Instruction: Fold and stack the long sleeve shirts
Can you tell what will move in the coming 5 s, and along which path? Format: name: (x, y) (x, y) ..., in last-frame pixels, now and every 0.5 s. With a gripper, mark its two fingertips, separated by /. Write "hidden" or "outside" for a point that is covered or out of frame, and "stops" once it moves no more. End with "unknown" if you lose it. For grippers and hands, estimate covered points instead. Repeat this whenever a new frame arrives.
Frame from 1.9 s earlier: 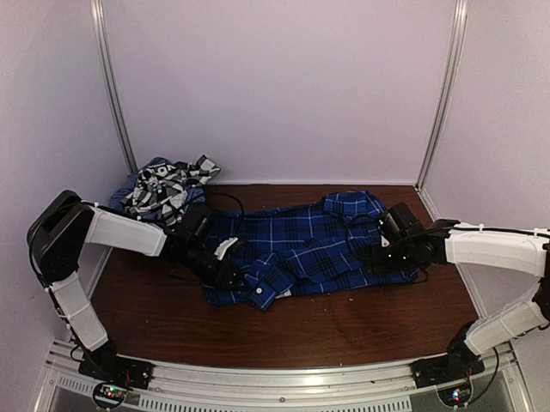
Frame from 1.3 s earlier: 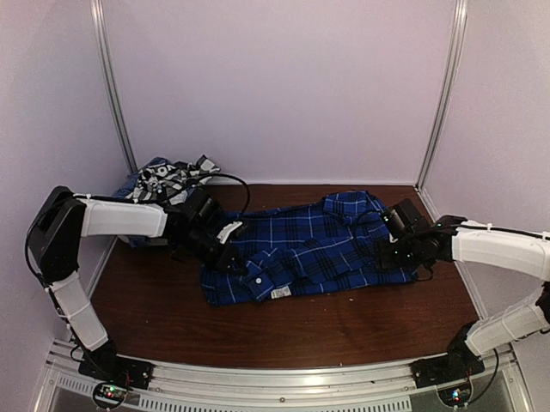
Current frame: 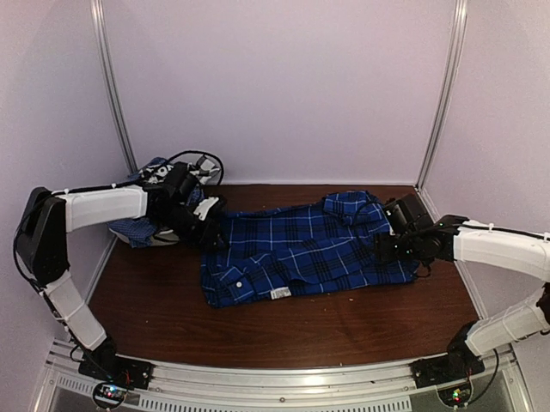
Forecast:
left gripper: (219, 252)/(229, 246) (225, 259)/(239, 253) (227, 279)/(238, 274) (229, 299)/(237, 295) (226, 292)/(233, 289) (227, 285)/(234, 280) (222, 283)/(228, 280) (217, 281)/(223, 278) (209, 273)/(215, 270) (213, 268)/(222, 263) (230, 269)/(241, 264)
right gripper: (377, 260)/(375, 243) (369, 267)/(367, 253) (375, 276)/(373, 264) (381, 286)/(380, 275) (384, 278)/(382, 267) (380, 278)/(378, 268) (379, 279)/(377, 270) (378, 280)/(376, 271) (377, 281)/(376, 272) (376, 271)/(374, 257) (365, 264)/(364, 250)

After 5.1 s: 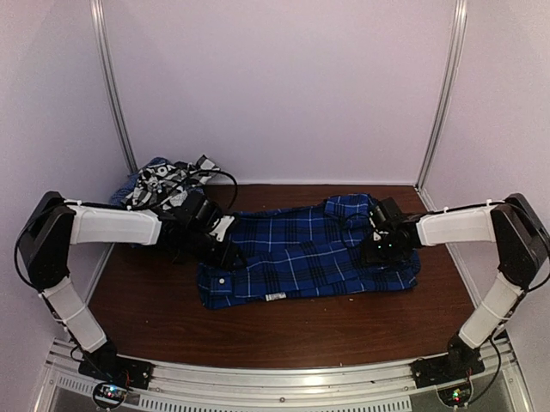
blue plaid long sleeve shirt: (309, 251) (313, 259) (309, 268) (305, 276) stops
left gripper: (235, 270)/(247, 264) (234, 293)/(242, 287) (232, 299)/(241, 292) (230, 305)/(240, 296) (231, 286)/(241, 274) (231, 247)/(242, 237) (227, 243)/(239, 234) (222, 248)/(236, 239) (221, 246)/(230, 241) (217, 242)/(224, 239) (212, 236)/(217, 233)
right gripper: (362, 263)/(360, 250) (373, 286)/(371, 275) (370, 282)/(368, 271) (366, 277)/(364, 266) (369, 296)/(367, 282) (369, 285)/(366, 268) (375, 252)/(372, 234) (365, 239)/(363, 225) (362, 239)/(361, 230) (371, 227)/(370, 221) (392, 218)/(391, 214)

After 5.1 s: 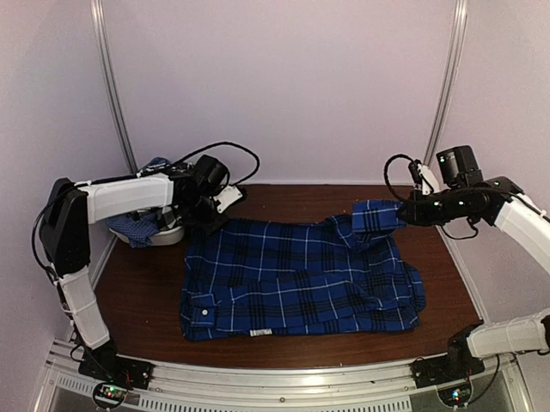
blue plaid long sleeve shirt: (304, 275) (308, 280) (316, 281) (320, 284) (319, 284) (312, 287) (308, 287) stops
left gripper: (210, 233)/(215, 231) (209, 255)/(214, 252) (200, 271)/(205, 268) (199, 283)/(204, 280) (198, 288)/(206, 285) (210, 293)/(228, 286) (244, 285)/(267, 273) (290, 277)/(312, 260) (328, 270)/(338, 255) (344, 262)/(348, 251) (291, 238)/(294, 234)
right gripper: (399, 216)/(398, 212) (432, 226)/(431, 221) (464, 233)/(464, 229) (472, 244)/(472, 239) (469, 241)/(469, 237) (441, 244)/(441, 239) (391, 234)/(391, 231) (354, 234)/(353, 230) (347, 236)/(347, 233) (346, 238)/(345, 234) (357, 230)/(354, 220)

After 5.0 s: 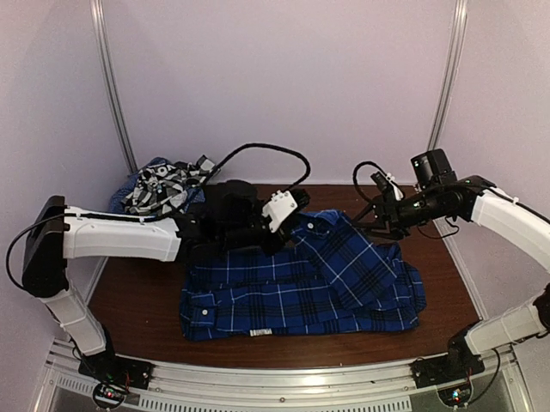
left gripper: (293, 238)/(297, 233) (259, 242)/(262, 237) (260, 228)/(262, 223) (252, 214)/(255, 209) (236, 233)/(239, 228) (220, 262)/(223, 257) (212, 281)/(217, 275) (210, 285)/(221, 271) (230, 276)/(242, 262) (238, 285)/(248, 276) (259, 310)/(268, 302)
right gripper: (356, 231)/(353, 221) (367, 222)/(365, 215) (370, 260)/(368, 254) (374, 267)/(371, 261) (376, 265)/(374, 259) (376, 263)/(374, 257) (376, 265)/(373, 259) (377, 259)/(374, 252) (359, 269)/(355, 260) (348, 270)/(344, 262) (334, 249)/(330, 242)

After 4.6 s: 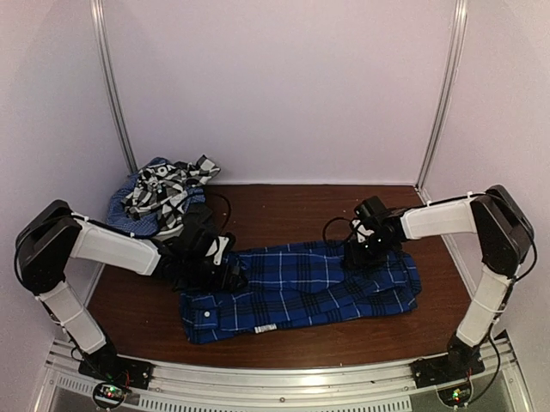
blue plaid long sleeve shirt: (299, 287) (302, 285) (303, 283) (303, 282) (307, 280) (324, 273) (326, 268) (326, 268) (324, 268) (318, 270) (311, 276)
left gripper: (239, 289)/(247, 282) (267, 317)/(275, 309) (281, 325)/(294, 315) (274, 315)/(292, 302) (267, 327)/(277, 320) (302, 333)/(312, 327) (292, 334)/(310, 328) (265, 359)/(299, 354) (260, 353)/(286, 351) (243, 338)/(268, 335) (241, 340)/(261, 337)
right gripper: (346, 269)/(343, 262) (329, 241)/(325, 234) (327, 240)/(322, 231) (337, 261)/(331, 251) (334, 267)/(329, 259) (336, 245)/(332, 238) (352, 240)/(348, 228) (370, 255)/(364, 242) (376, 265)/(367, 251) (374, 292)/(358, 276) (356, 335)/(336, 314)

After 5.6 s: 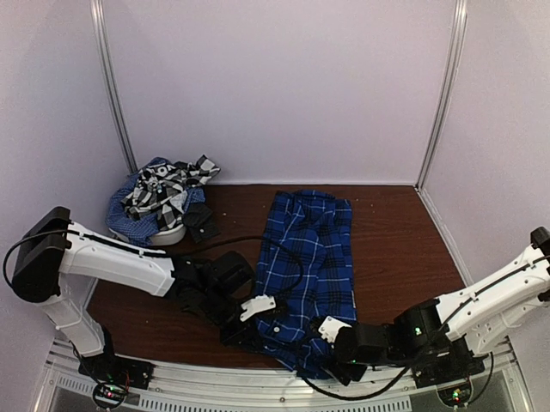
blue plaid long sleeve shirt: (306, 282) (306, 282) (306, 287) (305, 296) (306, 275) (305, 268) (304, 265) (304, 264) (304, 264) (305, 261) (306, 251)
left gripper: (251, 348)/(261, 345) (251, 348)/(261, 345) (249, 352)/(258, 348) (250, 345)/(256, 340) (268, 287)/(273, 284) (266, 269)/(270, 267) (268, 262)/(272, 259) (271, 259)/(274, 257) (271, 259)/(274, 257) (271, 254)/(274, 251) (270, 235)/(273, 231)
right gripper: (327, 372)/(306, 345) (322, 371)/(303, 347) (322, 371)/(311, 358) (330, 366)/(326, 360) (335, 306)/(332, 301) (347, 275)/(345, 270) (351, 275)/(346, 268) (351, 283)/(345, 273) (345, 288)/(339, 278) (340, 288)/(338, 283) (347, 271)/(345, 267)

